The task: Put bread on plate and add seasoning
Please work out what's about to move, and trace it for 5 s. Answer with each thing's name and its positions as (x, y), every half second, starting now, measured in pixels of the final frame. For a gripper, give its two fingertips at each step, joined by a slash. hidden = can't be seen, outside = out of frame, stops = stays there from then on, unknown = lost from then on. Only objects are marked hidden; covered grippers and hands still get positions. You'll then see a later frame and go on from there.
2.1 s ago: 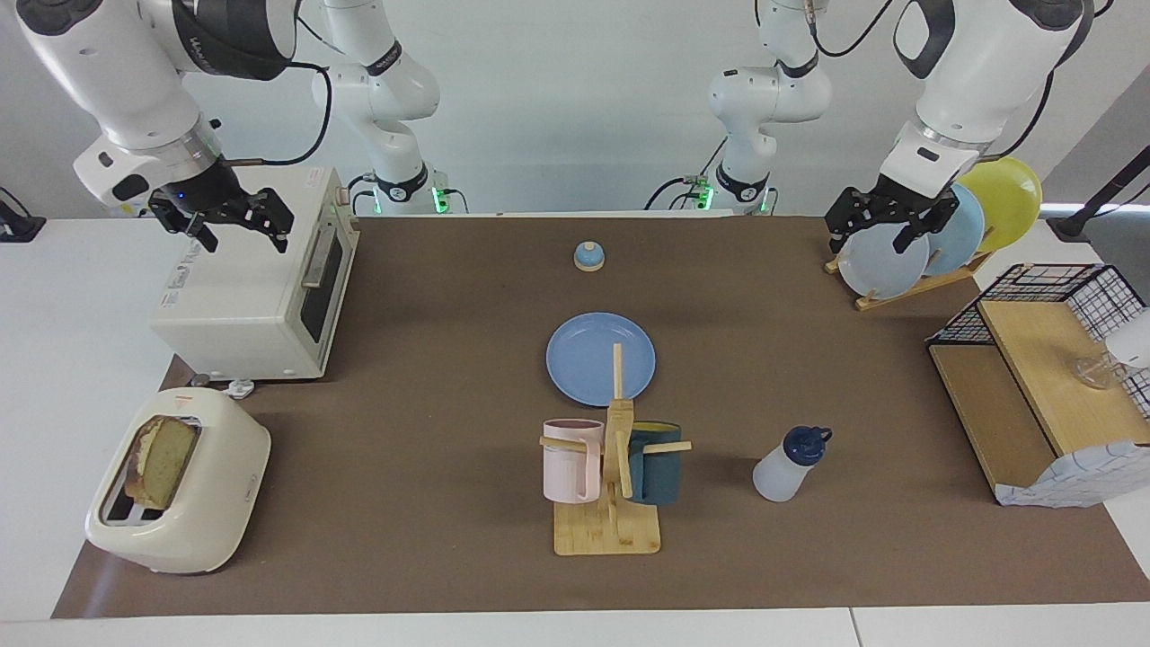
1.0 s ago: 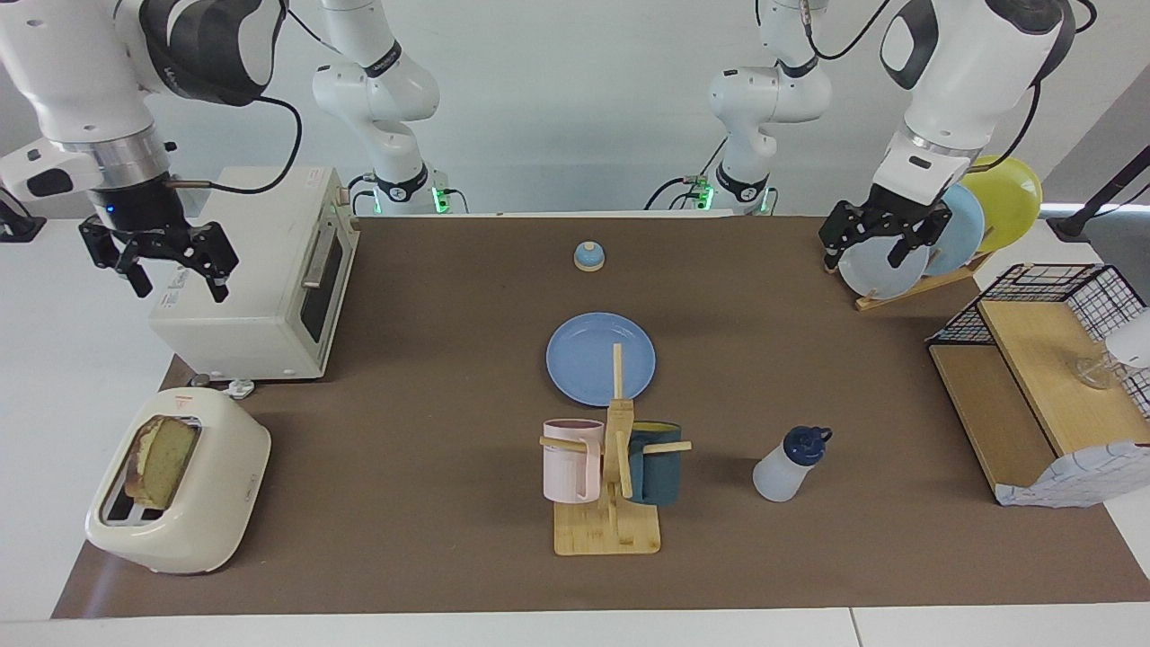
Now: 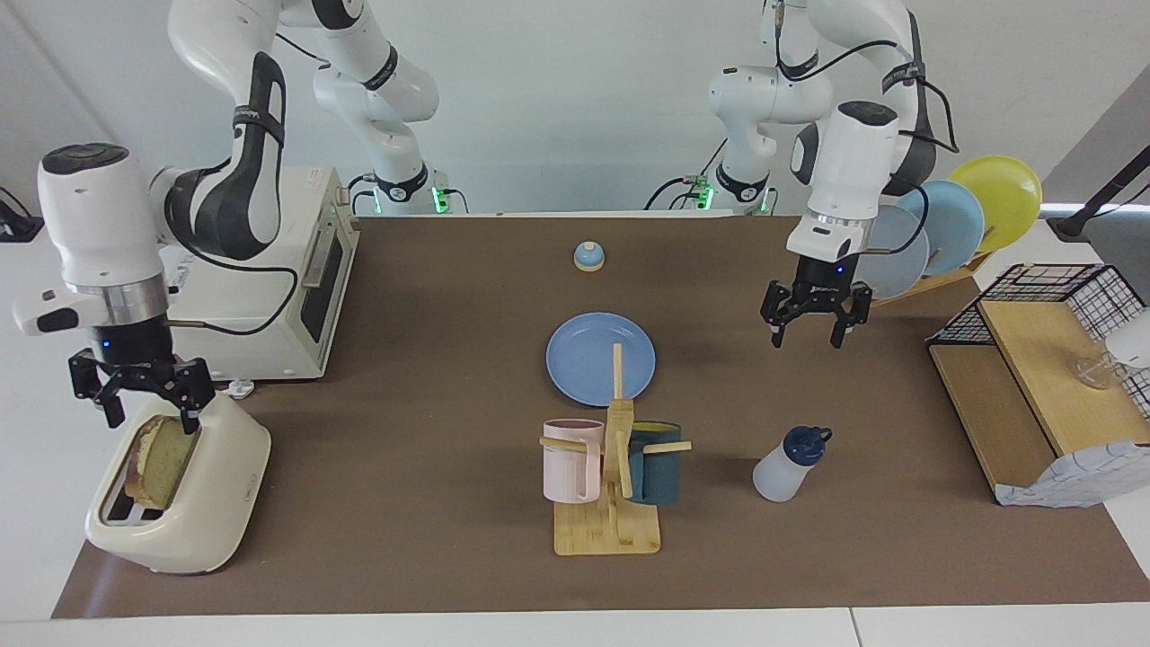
slice of bread: (162, 464) (155, 465) (146, 457) (272, 388) (456, 344) (557, 327) (592, 340) (598, 343) (598, 342) (591, 343) (584, 346)
robot's left gripper: (781, 346)/(836, 345) (744, 387)/(795, 387) (742, 410)/(792, 409) (762, 443)/(813, 437) (762, 460)/(812, 453) (765, 469)/(816, 462) (779, 476)/(830, 468) (773, 478)/(825, 470) (771, 479)/(820, 472) (783, 483)/(810, 480) (787, 485)/(812, 481)
robot's right gripper: (119, 425)/(190, 431) (135, 440)/(162, 441) (134, 401)/(143, 401) (299, 338)/(306, 338) (475, 313)/(481, 313) (576, 303)/(581, 302) (592, 318)/(597, 318) (595, 320)/(600, 320) (591, 320)/(596, 319) (575, 325)/(582, 323) (553, 327)/(593, 321)

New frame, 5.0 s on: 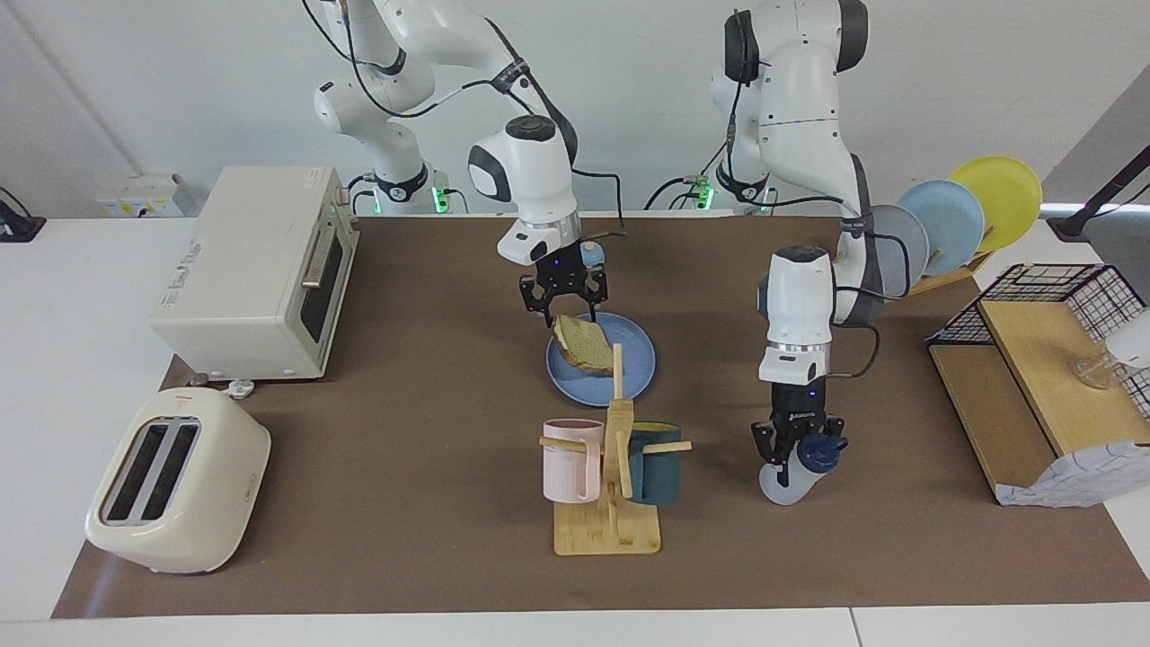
squeeze bottle with blue cap: (798, 469) (803, 472) (804, 465) (795, 433) (785, 394) (779, 344) (744, 251) (712, 238) (700, 228) stops
robot's left gripper: (787, 485)/(812, 481) (791, 491)/(815, 488) (789, 475)/(815, 472) (773, 441)/(799, 440) (767, 405)/(794, 405) (763, 318)/(790, 325) (729, 256)/(753, 269) (702, 240)/(719, 257) (689, 230)/(703, 247) stops
robot's right gripper: (554, 327)/(593, 322) (534, 328)/(585, 322) (539, 326)/(590, 320) (545, 317)/(597, 310) (548, 279)/(600, 274) (571, 253)/(617, 245) (579, 250)/(622, 243) (591, 229)/(637, 217) (649, 220)/(683, 213) (655, 221)/(686, 215) (654, 212)/(683, 206)

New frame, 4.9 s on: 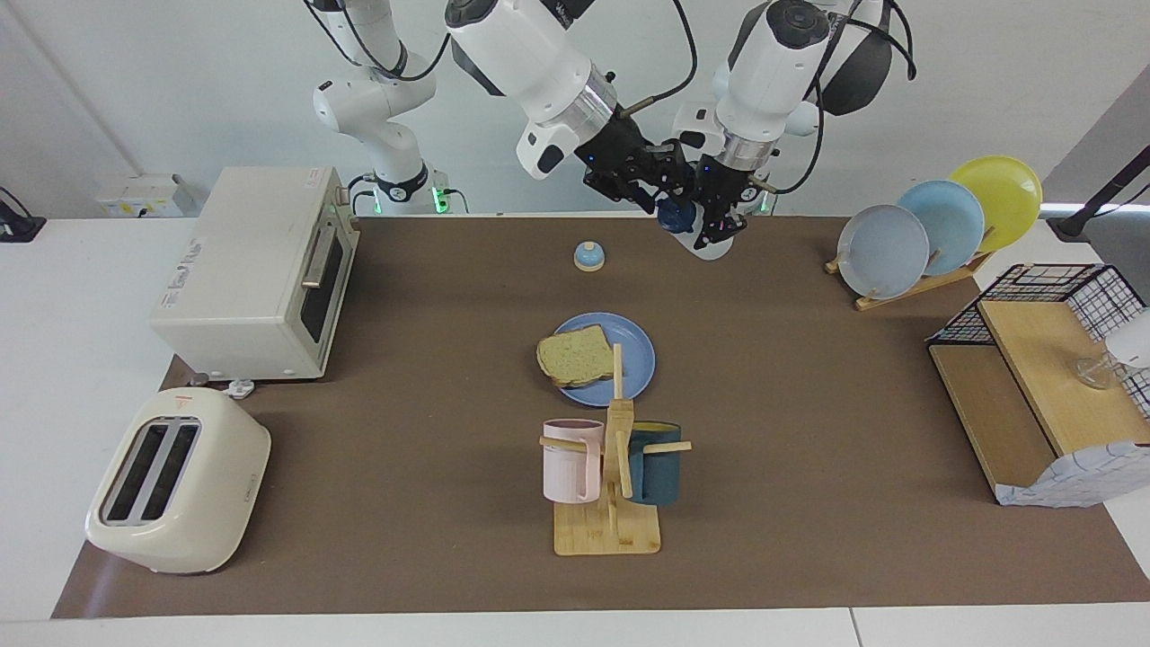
robot's right gripper: (655, 210)/(685, 203) (655, 217)/(680, 212) (658, 215)/(679, 212) (659, 211)/(678, 208) (661, 210)/(672, 208) (664, 210)/(672, 209) (669, 217)/(676, 216) (678, 235)/(683, 235) (676, 242)/(677, 242) (645, 242)/(669, 240) (644, 223)/(666, 220)

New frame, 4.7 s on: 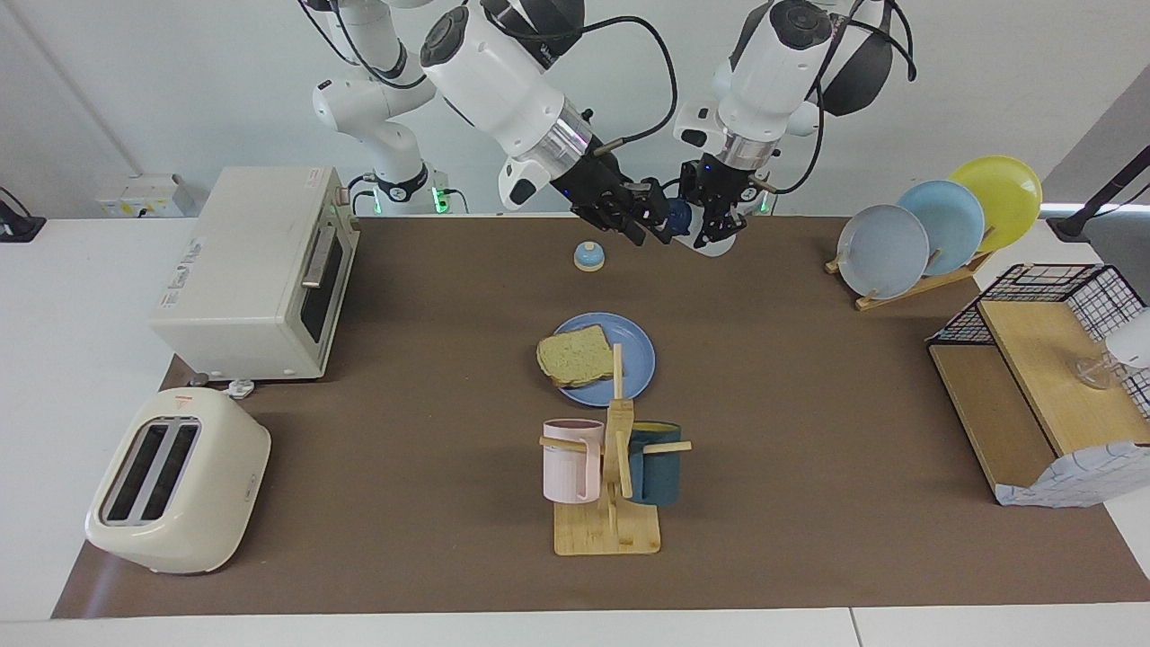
squeeze bottle with blue cap: (697, 226) (696, 226) (696, 226) (697, 226) (695, 224) (694, 223) (694, 224) (695, 241) (691, 271) (689, 288) (686, 298)
robot's left gripper: (687, 227)/(700, 245) (687, 227)/(700, 245) (687, 227)/(700, 245) (689, 228)/(702, 245) (687, 227)/(700, 245) (685, 225)/(697, 243) (685, 226)/(698, 243) (689, 238)/(701, 255) (686, 271)/(697, 288) (686, 290)/(697, 305) (686, 299)/(695, 314)
robot's right gripper: (643, 237)/(669, 234) (644, 219)/(662, 216) (651, 211)/(670, 208) (657, 211)/(661, 210) (650, 215)/(653, 215) (635, 223)/(647, 222) (517, 267)/(573, 261) (339, 262)/(401, 262) (288, 232)/(351, 236) (269, 231)/(332, 234) (261, 231)/(324, 233)

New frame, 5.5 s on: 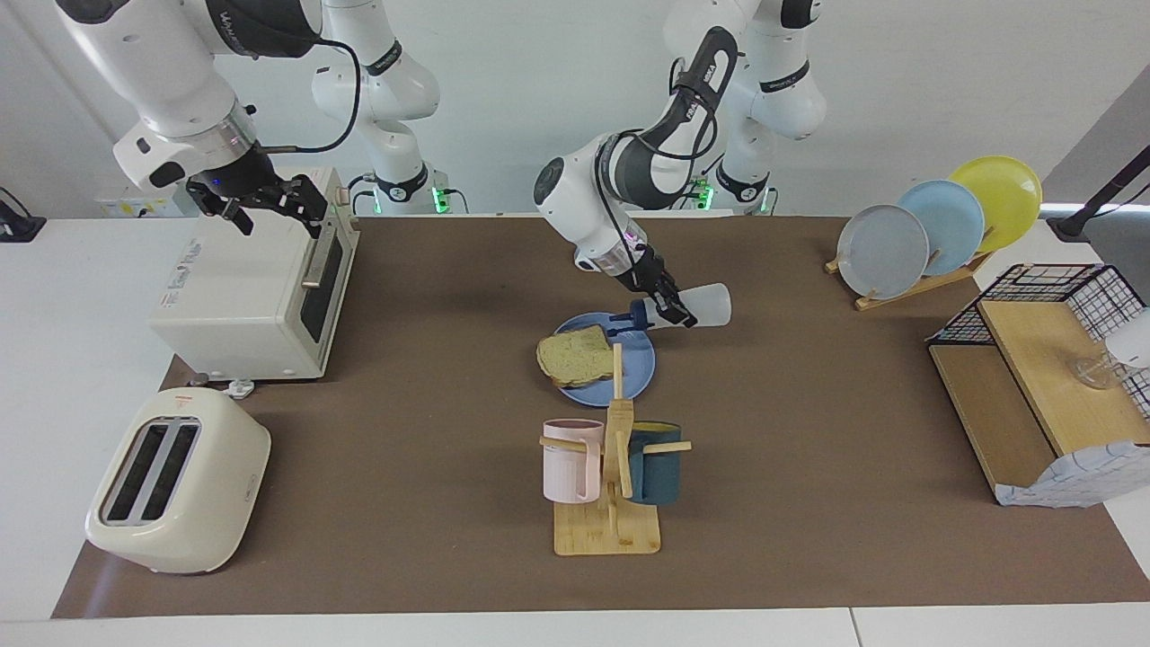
squeeze bottle with blue cap: (683, 307) (694, 313) (708, 313) (712, 312) (678, 298) (678, 300) (714, 331) (679, 329) (667, 324) (677, 327) (670, 318)
robot's left gripper: (689, 311)/(694, 325) (702, 316)/(703, 329) (717, 316)/(716, 328) (742, 322)/(742, 335) (673, 299)/(668, 310) (692, 305)/(688, 316) (741, 336)/(741, 350) (689, 334)/(684, 347) (675, 325)/(669, 337) (694, 332)/(691, 345) (677, 322)/(673, 334)

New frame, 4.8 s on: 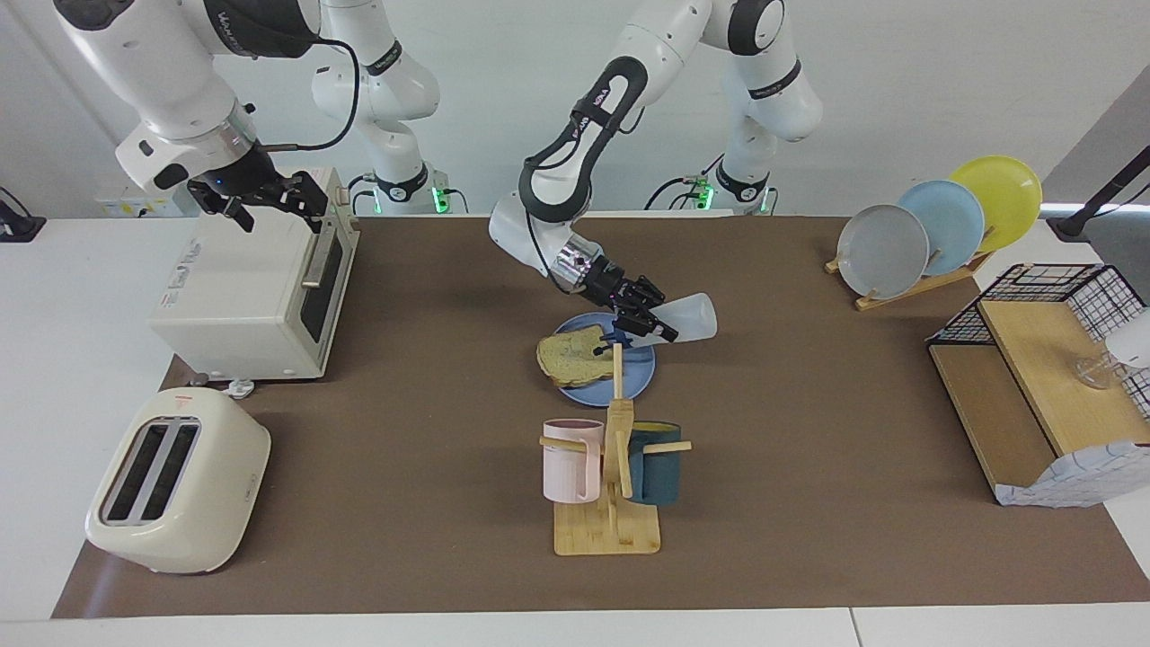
squeeze bottle with blue cap: (670, 323) (671, 307) (734, 282) (760, 288) (773, 296) (778, 323) (779, 337) (776, 343) (765, 355) (760, 369) (766, 381)
robot's left gripper: (681, 326)/(677, 338) (682, 312)/(681, 324) (734, 288)/(745, 299) (756, 293)/(778, 301) (771, 310)/(798, 315) (768, 340)/(795, 341) (766, 353)/(791, 353) (761, 358)/(785, 359) (749, 367)/(771, 370) (746, 384)/(768, 386) (759, 394)/(781, 396)

